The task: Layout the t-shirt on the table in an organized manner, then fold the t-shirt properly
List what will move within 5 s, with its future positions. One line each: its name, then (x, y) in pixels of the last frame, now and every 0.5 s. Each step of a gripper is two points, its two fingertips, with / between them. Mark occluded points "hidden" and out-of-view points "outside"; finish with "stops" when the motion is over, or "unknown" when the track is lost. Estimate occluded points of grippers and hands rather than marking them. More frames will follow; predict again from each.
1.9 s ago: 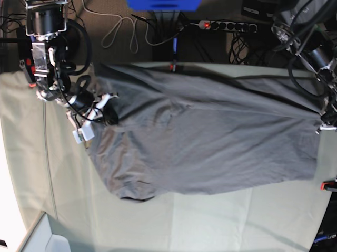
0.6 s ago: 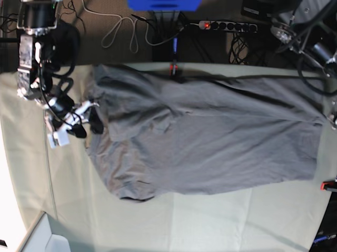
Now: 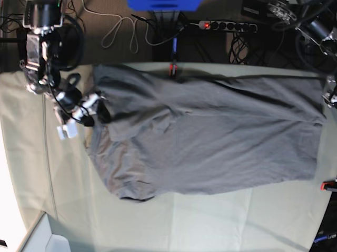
robot's left gripper: outside/(330, 103) outside/(330, 102) outside/(330, 102) outside/(330, 103) outside/(330, 103) outside/(330, 102) outside/(330, 103) outside/(329, 103) outside/(329, 102) (336, 86)/(327, 102) (324, 80)/(315, 97)
robot's right gripper: (108, 118)/(94, 121) (124, 119)/(110, 122) (116, 136)/(115, 136) (116, 158)/(115, 158) (122, 161)/(121, 162) (128, 173)/(127, 173) (129, 165)/(126, 166) (125, 131)/(115, 134) (121, 138)/(120, 138) (122, 143)/(115, 145) (94, 124)/(81, 127)

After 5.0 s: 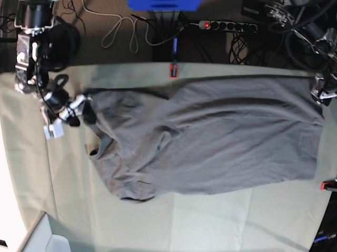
grey t-shirt: (203, 136) (202, 136) (198, 135) (189, 127) (184, 119) stops
robot's left gripper: (324, 80)/(315, 97) (318, 91)/(316, 94) (317, 93)/(316, 93) (311, 92)/(311, 93) (318, 82)/(317, 82) (334, 79)/(325, 90) outside (330, 132)/(321, 143) (304, 150)/(294, 159) (313, 145)/(302, 153) (304, 149)/(303, 150)
robot's right gripper: (94, 124)/(81, 127) (96, 111)/(83, 112) (78, 111)/(77, 112) (64, 88)/(63, 88) (62, 73)/(61, 73) (53, 83)/(37, 84) (87, 160)/(70, 164) (101, 159)/(85, 161) (103, 158)/(102, 158) (104, 156)/(102, 156) (103, 155)/(102, 155)

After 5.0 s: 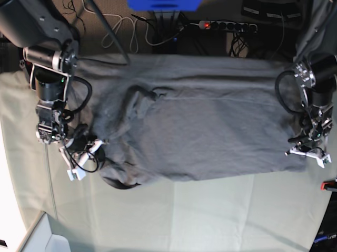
grey t-shirt: (184, 117) (183, 112) (182, 109) (179, 106) (178, 103) (179, 103) (179, 103) (180, 103) (180, 103) (187, 115) (186, 116)
robot's left gripper: (304, 149)/(303, 150) (304, 149)/(303, 149) (315, 152)/(314, 152) (311, 129)/(310, 129) (310, 126)/(308, 128) (332, 110)/(324, 122) (334, 123)/(325, 135) (310, 132)/(298, 142) (303, 134)/(302, 135) (314, 170)/(314, 171) (318, 171)/(317, 171)
robot's right gripper: (103, 155)/(102, 155) (94, 145)/(93, 145) (90, 144)/(89, 145) (93, 115)/(91, 116) (79, 132)/(57, 139) (125, 156)/(105, 166) (132, 158)/(114, 165) (125, 159)/(122, 160) (125, 160)/(123, 161) (122, 190)/(120, 191) (96, 172)/(94, 173)

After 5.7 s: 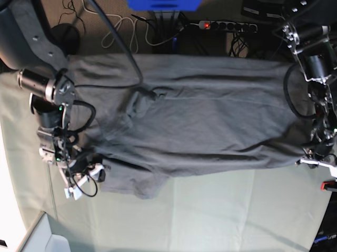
grey t-shirt: (185, 117) (186, 117) (186, 117) (187, 116) (186, 106) (184, 96) (182, 91) stops
robot's left gripper: (312, 164)/(311, 165) (312, 164)/(311, 164) (312, 161)/(311, 162) (315, 168)/(314, 169) (317, 151)/(317, 151) (336, 130)/(336, 131) (329, 104)/(329, 105) (327, 105)/(326, 106) stops
robot's right gripper: (102, 180)/(90, 179) (115, 173)/(104, 172) (116, 170)/(116, 170) (107, 178)/(106, 178) (96, 155)/(95, 155) (95, 123)/(94, 123) (86, 101)/(85, 101) (95, 73)/(94, 73) (106, 56)/(105, 56) (110, 65)/(103, 66) (112, 70)/(98, 73)

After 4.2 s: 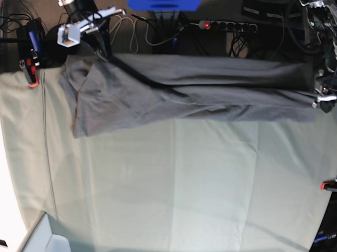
robot's left gripper: (327, 108)/(327, 108) (327, 106)/(326, 107) (327, 106)/(326, 107) (327, 107)/(326, 108) (328, 110)/(327, 111) (327, 106)/(327, 107) (326, 95)/(325, 95) (327, 86)/(321, 93) (326, 84)/(316, 97) (313, 88)/(306, 97) (306, 96)/(304, 97)
robot's right gripper: (109, 56)/(108, 57) (108, 68)/(94, 71) (113, 75)/(100, 78) (103, 64)/(102, 64) (128, 39)/(128, 40) (107, 52)/(106, 52) (94, 87)/(93, 87) (100, 84)/(91, 85) (108, 87)/(94, 90) stops

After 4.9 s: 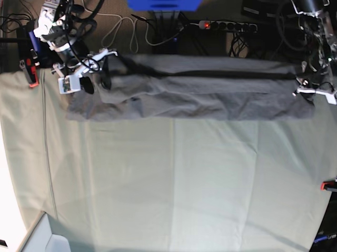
grey t-shirt: (185, 88) (172, 88) (159, 87) (155, 87) (155, 87) (155, 87) (155, 87) (160, 88) (168, 88) (184, 88) (196, 88)
robot's left gripper: (306, 93)/(305, 94) (257, 111)/(255, 112) (188, 99)/(186, 99) (187, 97)/(171, 91) (218, 106)/(194, 102) (162, 85)/(141, 73) (217, 115)/(192, 107) (293, 119)/(272, 122) (317, 106)/(297, 113) outside/(327, 99) outside/(330, 95)
robot's right gripper: (110, 87)/(95, 90) (109, 92)/(95, 96) (109, 96)/(95, 99) (103, 98)/(88, 101) (61, 106)/(44, 104) (78, 97)/(62, 97) (85, 96)/(69, 96) (97, 95)/(95, 95) (114, 109)/(112, 109) (198, 106)/(197, 107) (234, 102)/(233, 104)

